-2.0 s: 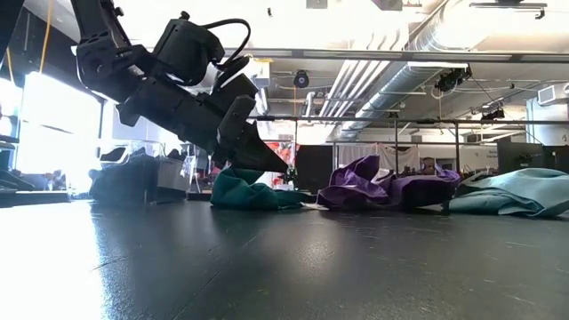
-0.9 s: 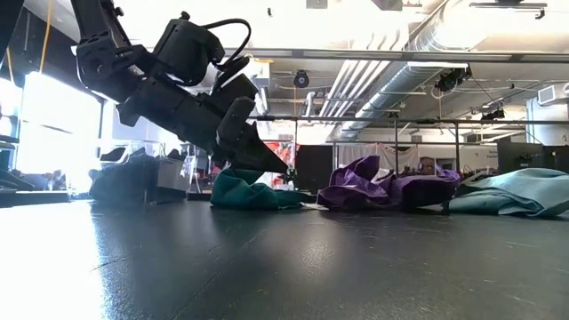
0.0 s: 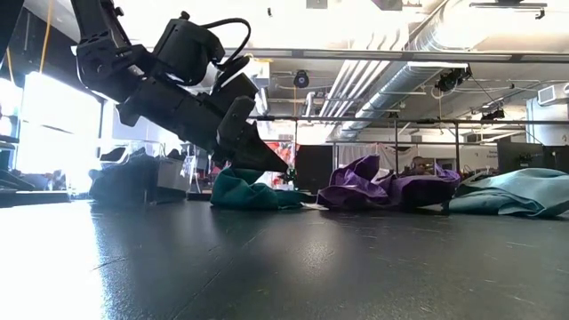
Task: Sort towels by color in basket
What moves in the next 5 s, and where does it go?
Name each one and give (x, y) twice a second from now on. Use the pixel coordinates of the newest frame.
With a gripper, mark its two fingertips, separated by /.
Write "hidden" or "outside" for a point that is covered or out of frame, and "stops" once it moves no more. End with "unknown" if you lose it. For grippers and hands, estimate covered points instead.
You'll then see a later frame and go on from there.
magenta towel: hidden hidden hidden (565, 219) (541, 207) (530, 201) stops
left gripper: (288, 170)/(285, 167) (288, 170)/(285, 167) (288, 170)/(285, 167) (289, 168)/(286, 166) (311, 142)/(308, 140) (402, 124)/(399, 121) (497, 129)/(495, 125) (567, 140)/(567, 135) (567, 126)/(567, 121) (567, 90)/(567, 90) (567, 152)/(567, 146)

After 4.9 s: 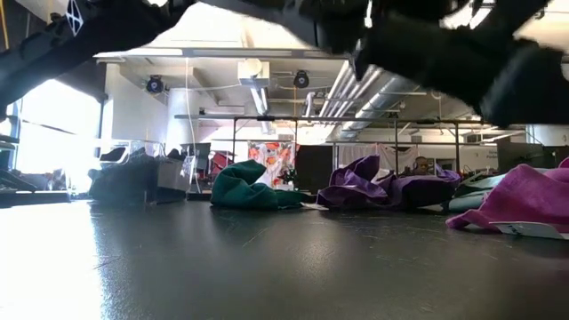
magenta towel: (526, 201) (537, 204) (540, 204) (525, 202) (521, 198) (514, 192) (511, 189) (505, 184) (501, 182) stops
clear plastic basket: hidden hidden hidden hidden hidden hidden (562, 144) (554, 146) (546, 144) stops
left gripper: (567, 135)/(567, 132) (567, 218)/(567, 204) (567, 173)/(567, 169) (567, 182)/(567, 176) (567, 158)/(567, 153) (546, 120)/(547, 117) (488, 127)/(491, 122) (397, 108)/(400, 104) (353, 148)/(357, 143) stops
right gripper: outside outside outside outside outside outside outside (549, 70)/(557, 69) (521, 72)/(530, 70) (510, 88)/(519, 86) (517, 97)/(528, 97)

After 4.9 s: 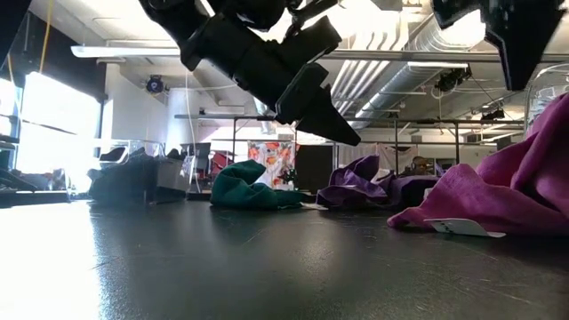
magenta towel: (499, 181) (498, 181) (496, 164) (381, 174) (350, 176) (331, 173) (329, 173) (330, 173) (331, 174) (339, 180) (343, 180)
beige towel: hidden hidden hidden (512, 116) (501, 104) (466, 123) (459, 132) (459, 138) (469, 146) (510, 151) (511, 159)
clear plastic basket: (549, 144) (552, 146) hidden (525, 156) (514, 148) (491, 147) (487, 147) (486, 148) (487, 148) (488, 148) (494, 151)
bright green towel: hidden hidden hidden hidden (538, 213) (514, 211) (513, 210) (514, 210) (515, 215) (510, 221) (513, 222)
left gripper: (357, 146)/(360, 140) (357, 146)/(360, 140) (357, 146)/(360, 140) (356, 124)/(359, 119) (351, 101)/(355, 95) (335, 112)/(341, 105) (307, 116)/(312, 111) (275, 125)/(280, 121) (271, 127)/(276, 124) (273, 126)/(276, 123) (297, 127)/(302, 123)
right gripper: (510, 90)/(521, 90) (545, 124)/(555, 124) (560, 102)/(567, 102) (562, 95)/(567, 95) outside outside outside (407, 87)/(427, 92) (446, 91)/(466, 94) (520, 124)/(538, 124) outside

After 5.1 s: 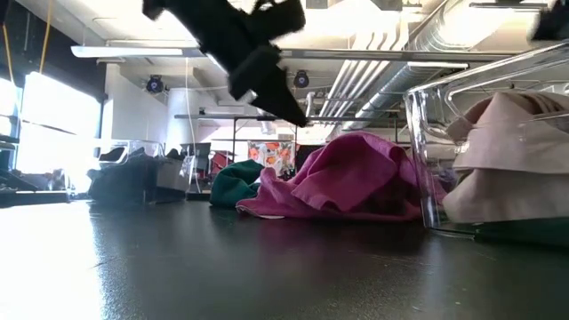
magenta towel: (344, 180) (352, 188) (347, 193) (316, 178) (288, 154) (274, 140) (295, 116) (431, 18) (452, 52) (473, 86) (479, 91)
left gripper: (302, 127)/(307, 123) (389, 167)/(382, 155) (356, 216)/(361, 203) (328, 175)/(334, 170) (305, 105)/(315, 98) (289, 67)/(307, 55) (233, 37)/(267, 30) (197, 46)/(221, 47) (270, 65)/(285, 63) (342, 84)/(348, 79) (359, 91)/(363, 84)
right gripper: outside (524, 23)/(533, 28) (492, 85)/(500, 89) (410, 65)/(419, 68) (347, 67)/(360, 72) (300, 111)/(318, 123) (333, 36)/(345, 41) outside outside (560, 120)/(567, 120) (557, 95)/(567, 95)

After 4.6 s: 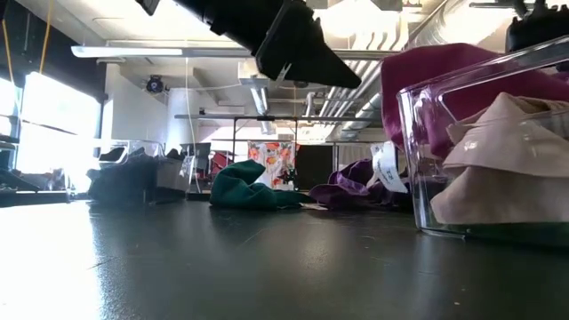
magenta towel: (477, 93) (479, 90) (481, 87) (492, 86) (507, 79) (503, 82) (505, 90) (508, 98) (506, 97) (514, 110) (522, 129)
beige towel: (504, 164) (505, 164) (506, 164) (512, 166) (524, 168) (527, 170) (528, 172) (529, 173) (531, 175) (532, 177) (533, 180)
clear plastic basket: (491, 150) (491, 150) (491, 150) (495, 150) (502, 149) (505, 149) (507, 150) (508, 150) (511, 152) stops
bright green towel: (512, 226) (512, 226) (512, 226) (513, 224) (515, 219) (516, 213) (518, 213) (519, 213) stops
left gripper: (357, 88)/(361, 82) (359, 92)/(364, 84) (362, 95)/(367, 87) (360, 97)/(365, 90) (358, 102)/(363, 95) (358, 103)/(362, 96) (357, 106)/(362, 99) stops
right gripper: (560, 120)/(567, 120) (556, 89)/(567, 89) (551, 58)/(567, 58) (545, 108)/(564, 108) (548, 95)/(560, 94) (538, 42)/(549, 40) (541, 86)/(554, 84) (543, 129)/(560, 129) (536, 84)/(549, 82) (534, 96)/(548, 94) (539, 140)/(555, 139)

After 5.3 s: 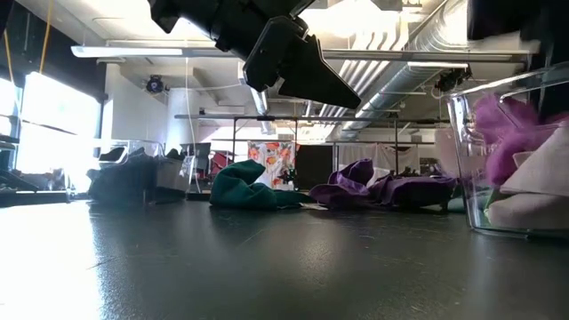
magenta towel: (521, 134) (519, 133) (519, 128) (519, 124) (520, 123) (525, 118) (524, 114) (528, 162) (529, 142) stops
beige towel: (535, 183) (535, 183) (535, 181) (535, 180) (536, 181) (538, 185) (538, 186) (541, 194) (545, 196) stops
right gripper: (540, 126)/(553, 124) outside outside (532, 64)/(544, 66) (507, 102)/(524, 101) (533, 113)/(549, 113) (497, 72)/(505, 71) (544, 167)/(562, 167) (530, 111)/(549, 111) (469, 98)/(481, 100) (472, 109)/(489, 114)

